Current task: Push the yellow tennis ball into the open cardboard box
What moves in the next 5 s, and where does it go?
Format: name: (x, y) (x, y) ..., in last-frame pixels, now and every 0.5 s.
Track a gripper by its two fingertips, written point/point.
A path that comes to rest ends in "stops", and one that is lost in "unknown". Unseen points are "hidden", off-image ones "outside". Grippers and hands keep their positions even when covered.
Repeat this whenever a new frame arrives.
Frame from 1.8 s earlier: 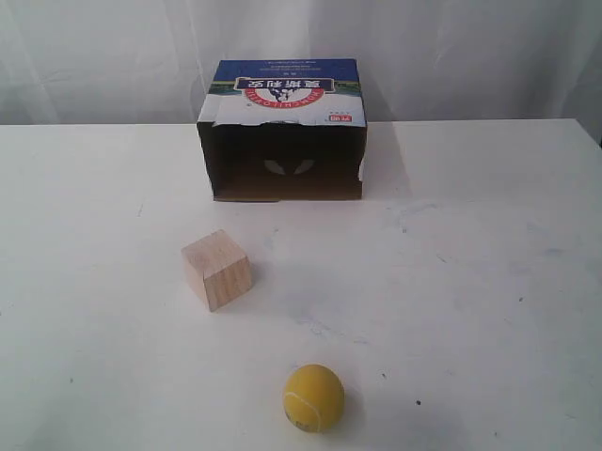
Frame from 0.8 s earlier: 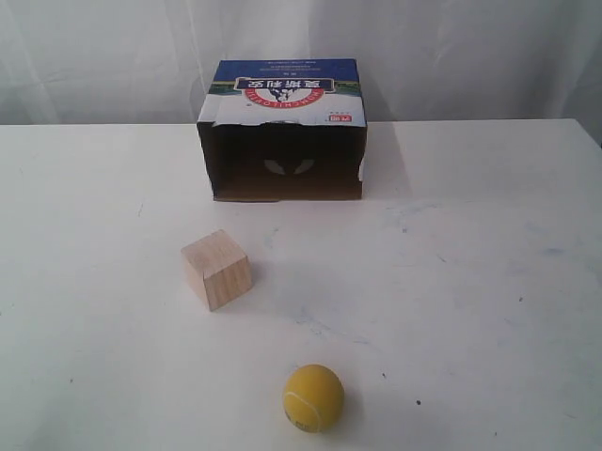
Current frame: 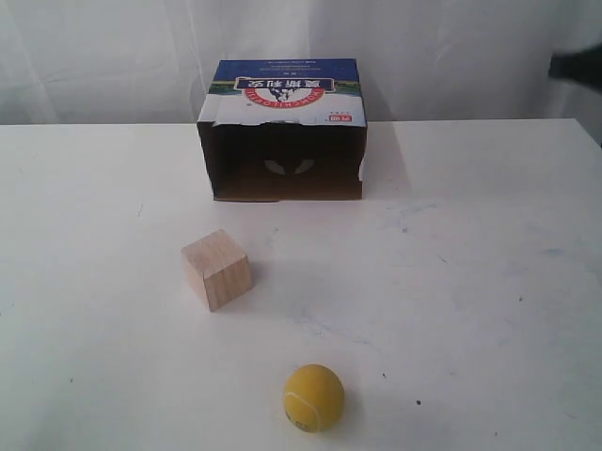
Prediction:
yellow tennis ball: (314, 398) (314, 398) (314, 398) (314, 398) (319, 395) (324, 372) (329, 353) (331, 352) (327, 351) (329, 309) (340, 266)
robot's right gripper: (600, 78)/outside (434, 247)/(434, 247) (251, 325)/(251, 325) (264, 385)/(264, 385) (286, 407)/(287, 406) (305, 346)/(305, 346) (298, 299)/(298, 299) (331, 334)/(331, 334) (320, 339)/(320, 339) (325, 267)/(325, 267) (328, 254)/(328, 254)

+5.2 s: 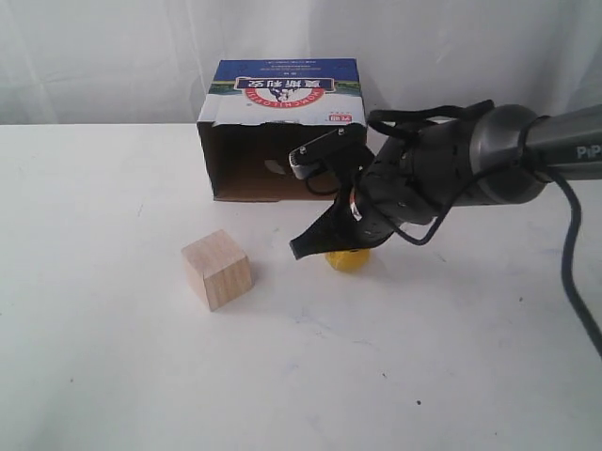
yellow tennis ball: (347, 249) (330, 244) (333, 243) (318, 240) (313, 237) (316, 228) (306, 223) (298, 210) (289, 198) (275, 196) (258, 203)
robot's right gripper: (343, 234)/(343, 234) (307, 222)/(308, 222) (337, 227)/(337, 226) (308, 221)/(308, 221) (295, 210)/(295, 210) (300, 221)/(300, 221) (275, 200)/(275, 200) (271, 174)/(271, 174) (347, 220)/(347, 220) (338, 302)/(338, 302) (285, 212)/(285, 212)

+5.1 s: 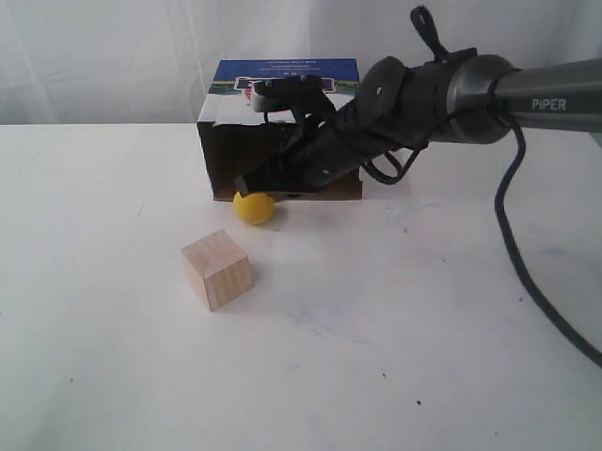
yellow tennis ball: (254, 204) (239, 197) (224, 200) (210, 211) (196, 222) (179, 229) (188, 224) (200, 216) (199, 213) (198, 202) (209, 198)
robot's right gripper: (264, 187)/(264, 187) (208, 182)/(208, 182) (227, 182)/(227, 182) (235, 171)/(235, 171) (176, 177)/(176, 177) (148, 217)/(148, 217) (158, 206)/(158, 206) (185, 188)/(185, 188) (175, 184)/(175, 184) (182, 176)/(182, 176) (182, 190)/(182, 190)

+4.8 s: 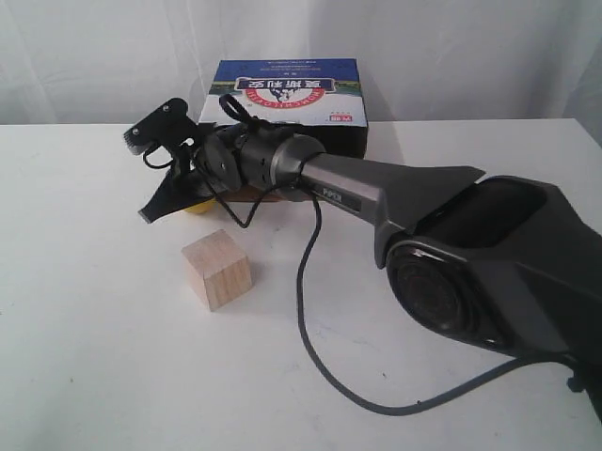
yellow tennis ball: (198, 194) (227, 204) (224, 198) (231, 195) (238, 192) (241, 199) (235, 218) (245, 221) (271, 200) (293, 197) (328, 166)
wooden cube: (216, 270) (216, 270) (216, 270) (216, 270) (216, 270) (216, 270) (216, 270) (216, 270) (216, 270) (219, 260) (234, 229)
robot's right gripper: (175, 187)/(175, 187) (223, 211)/(223, 211) (209, 181)/(209, 180) (202, 206)/(202, 206) (243, 183)/(243, 183) (242, 170)/(242, 170) (195, 195)/(195, 195) (228, 195)/(228, 195) (248, 180)/(248, 180) (270, 215)/(270, 215) (289, 174)/(289, 174)

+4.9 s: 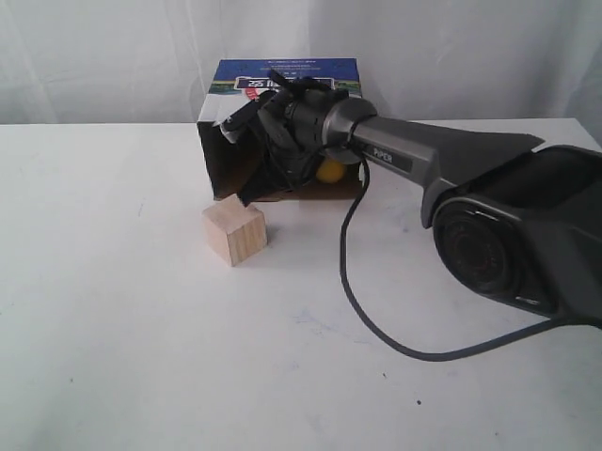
yellow tennis ball: (328, 166) hidden (277, 122) (258, 130) (255, 138) (269, 136) (279, 129) (272, 123) (257, 128) (248, 134) (252, 134)
robot's right gripper: (286, 183)/(286, 183) (310, 181)/(310, 181) (347, 161)/(347, 161) (594, 155)/(594, 155) outside outside outside outside outside outside outside

